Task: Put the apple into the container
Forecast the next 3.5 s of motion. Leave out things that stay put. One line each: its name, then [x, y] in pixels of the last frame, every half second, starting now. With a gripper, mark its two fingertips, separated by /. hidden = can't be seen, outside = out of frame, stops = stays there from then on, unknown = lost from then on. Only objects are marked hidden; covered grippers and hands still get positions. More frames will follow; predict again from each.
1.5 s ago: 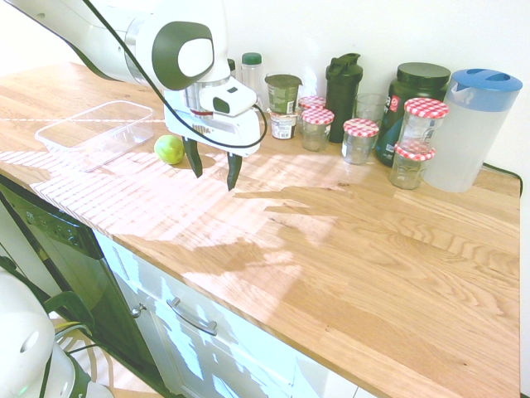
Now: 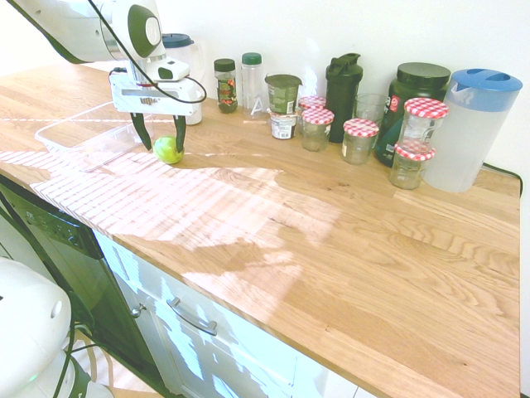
green apple: [170, 149] [170, 149] [152, 132] [103, 99] [97, 122] [105, 130] stops
gripper: [182, 150]/[153, 148] [186, 158]/[158, 156] [180, 141]/[158, 139] [110, 106]/[87, 105] [114, 132]/[92, 131] [118, 137]/[97, 136] [119, 121]/[94, 120] [193, 106]/[166, 103]

